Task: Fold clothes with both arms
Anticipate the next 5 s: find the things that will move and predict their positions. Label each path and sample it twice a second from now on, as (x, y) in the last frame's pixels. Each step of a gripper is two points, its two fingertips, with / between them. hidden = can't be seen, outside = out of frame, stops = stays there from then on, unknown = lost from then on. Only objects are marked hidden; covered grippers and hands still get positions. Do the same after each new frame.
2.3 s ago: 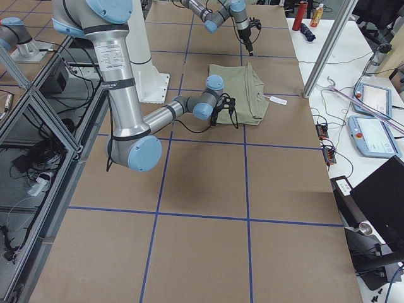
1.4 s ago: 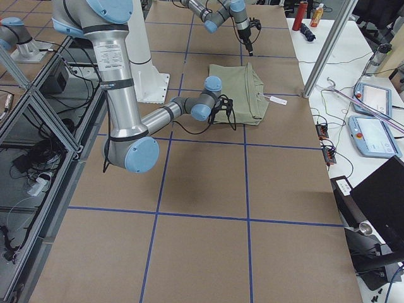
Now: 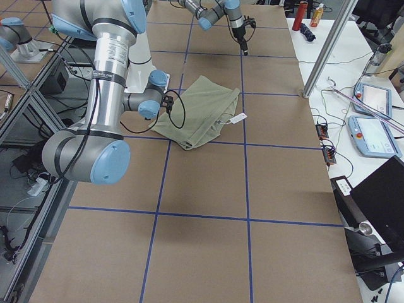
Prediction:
olive green shirt: (199, 113) (199, 113) (199, 113) (199, 113) (200, 112) (203, 108) (207, 104) (220, 98) (234, 92) stops
robot's left gripper: (242, 50)/(246, 56) (235, 54)/(238, 60) (207, 69)/(211, 74) (197, 76)/(202, 82) (199, 78)/(202, 83) (201, 81)/(202, 81) (216, 74)/(217, 74) (243, 68)/(243, 68) (265, 70)/(265, 70) (270, 69)/(272, 73) (269, 65)/(272, 71)
robot's right gripper: (148, 117)/(148, 119) (158, 106)/(155, 119) (185, 97)/(181, 112) (190, 94)/(187, 109) (190, 94)/(187, 109) (190, 94)/(187, 109) (191, 94)/(187, 110) (192, 93)/(188, 109) (193, 92)/(189, 107) (193, 93)/(190, 108) (202, 94)/(198, 108)

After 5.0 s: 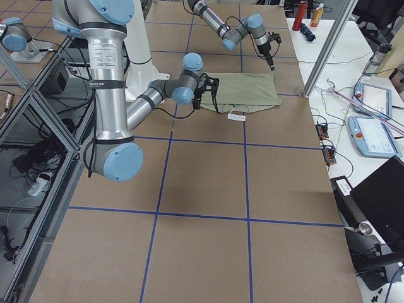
robot's left gripper: (269, 65)/(272, 70) (257, 56)/(259, 61) (245, 45)/(247, 49) (244, 45)/(245, 49) (244, 45)/(245, 50) (244, 46)/(245, 50) (244, 46)/(245, 50) (243, 46)/(245, 51) (242, 48)/(243, 52) stops
robot's right gripper: (203, 94)/(199, 108) (213, 86)/(211, 98) (211, 84)/(212, 94) (207, 90)/(210, 98) (203, 93)/(206, 101) (201, 96)/(204, 104) (201, 97)/(204, 105) (200, 100)/(203, 108) (200, 106)/(203, 114) (200, 108)/(204, 116) (210, 98)/(214, 106)

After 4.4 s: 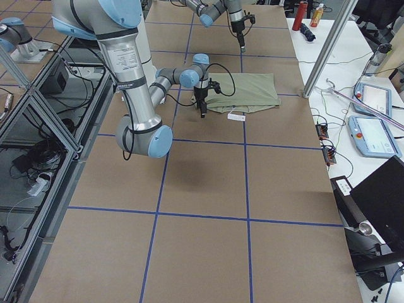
robot's right gripper: (199, 109)/(203, 117) (206, 101)/(211, 109) (212, 96)/(217, 104) (208, 97)/(212, 105) (207, 101)/(211, 109) (207, 103)/(211, 111) (206, 102)/(210, 110) (205, 102)/(209, 110) (205, 102)/(209, 110) (205, 103)/(209, 111) (204, 110)/(208, 118)

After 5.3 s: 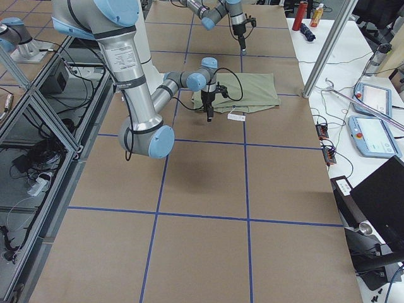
robot's right gripper: (205, 113)/(209, 121) (216, 101)/(220, 110) (224, 99)/(228, 107) (224, 100)/(228, 109) (223, 103)/(227, 112) (224, 105)/(228, 114) (227, 111)/(231, 120) (233, 103)/(238, 113) (246, 95)/(251, 104) (250, 94)/(255, 103) (252, 96)/(257, 104)

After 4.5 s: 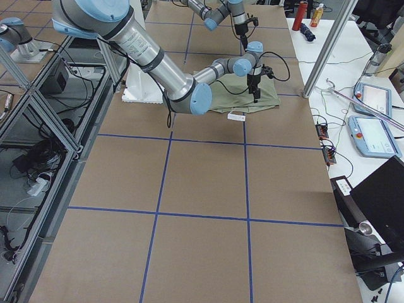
robot's left gripper: (245, 51)/(247, 55) (247, 48)/(248, 52) (247, 48)/(248, 52) (247, 48)/(248, 52) (247, 48)/(248, 52) (249, 46)/(250, 49) stops
robot's right gripper: (250, 94)/(255, 103) (252, 96)/(257, 104) (255, 99)/(260, 107) (260, 104)/(266, 112) (263, 104)/(269, 113) (260, 95)/(266, 104) (257, 99)/(263, 107) (257, 102)/(263, 110) (258, 103)/(265, 111) (262, 108)/(268, 116) (265, 111)/(272, 119)

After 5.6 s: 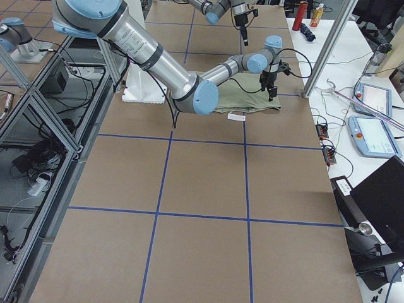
robot's left gripper: (246, 45)/(246, 47) (227, 53)/(230, 54) (202, 67)/(208, 69) (195, 72)/(201, 75) (194, 71)/(201, 76) (194, 72)/(200, 77) (195, 74)/(200, 77) (198, 75)/(198, 75) stops
robot's right gripper: (263, 92)/(270, 101) (247, 88)/(252, 99) (237, 93)/(240, 105) (236, 94)/(239, 107) (236, 95)/(239, 108) (236, 95)/(239, 108) (236, 95)/(239, 108) (236, 96)/(239, 109) (228, 94)/(227, 107) (211, 92)/(205, 103) (198, 94)/(189, 103)

